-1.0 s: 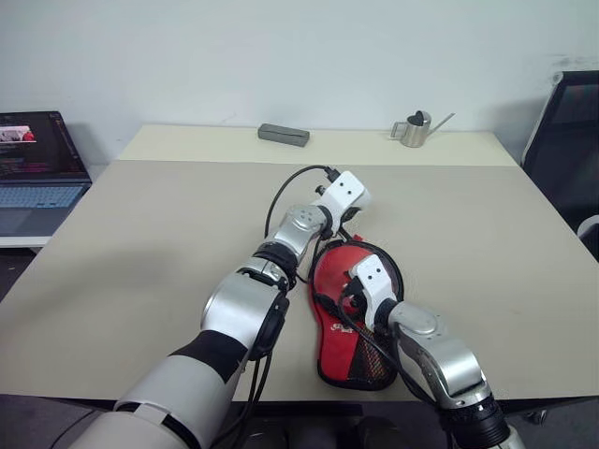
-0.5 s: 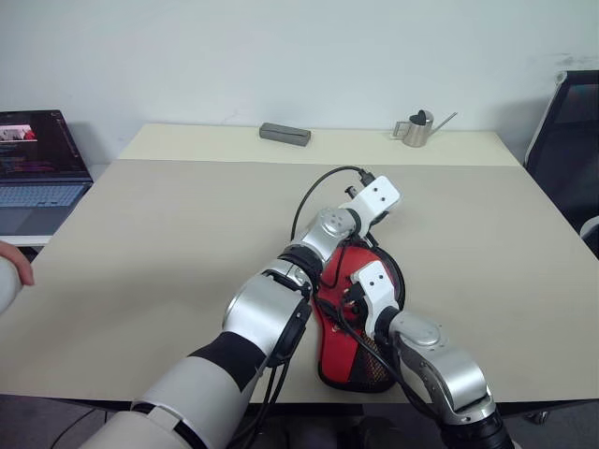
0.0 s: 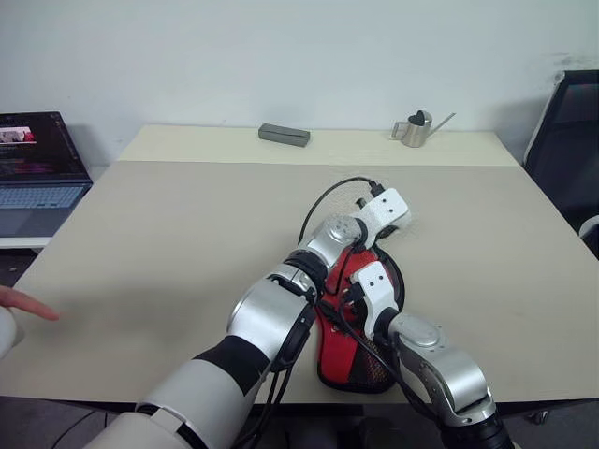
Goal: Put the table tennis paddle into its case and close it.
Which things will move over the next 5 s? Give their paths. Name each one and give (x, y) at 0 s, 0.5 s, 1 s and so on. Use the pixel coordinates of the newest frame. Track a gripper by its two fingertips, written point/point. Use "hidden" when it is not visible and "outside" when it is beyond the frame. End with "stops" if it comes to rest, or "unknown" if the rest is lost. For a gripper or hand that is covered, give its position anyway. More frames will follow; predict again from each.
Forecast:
white plush zipper charm: (396, 219) (380, 224) (377, 228) (382, 227) (387, 225) (387, 224) (386, 223) (385, 221) (383, 219) (393, 228) (411, 244)
left gripper: (390, 215)/(399, 226) (355, 201)/(368, 214) (323, 210)/(336, 223) (322, 240)/(331, 261) (338, 246)/(346, 271) (356, 266)/(361, 291) (366, 277)/(369, 302) (361, 274)/(365, 299) (356, 271)/(361, 295) (355, 272)/(361, 297) (360, 275)/(365, 300)
right gripper: (315, 300)/(343, 283) (311, 301)/(339, 280) (309, 300)/(336, 277) (327, 297)/(352, 274) (359, 284)/(382, 261) (376, 255)/(400, 234) (383, 233)/(406, 215) (378, 230)/(396, 212) (373, 226)/(387, 208) (383, 235)/(395, 218) (403, 250)/(414, 233)

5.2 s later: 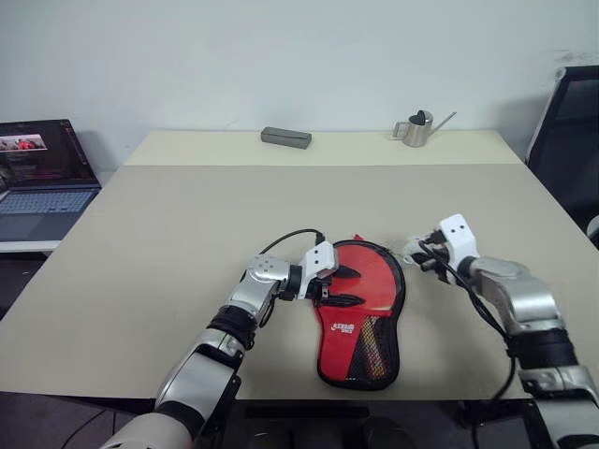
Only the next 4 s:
red and black paddle case: (358, 313) (363, 316) (369, 319) (377, 325) (378, 327) (380, 329) (380, 329) (377, 326) (375, 325)
white plush zipper charm: (418, 250) (444, 290) (458, 329) (459, 367) (435, 400) (412, 433) hidden (398, 439) (403, 435)
left gripper: (361, 276)/(366, 301) (368, 282)/(370, 307) (374, 287)/(375, 312) (381, 292)/(381, 318) (383, 292)/(383, 318) (384, 293)/(385, 319) (380, 290)/(381, 316) (367, 282)/(368, 309) (349, 258)/(353, 286)
right gripper: (411, 256)/(422, 239) (437, 296)/(450, 280) (450, 338)/(465, 322) (451, 379)/(467, 361) (432, 396)/(446, 383) (413, 414)/(425, 405) (403, 393)/(415, 380) (400, 319)/(412, 300) (396, 278)/(407, 258)

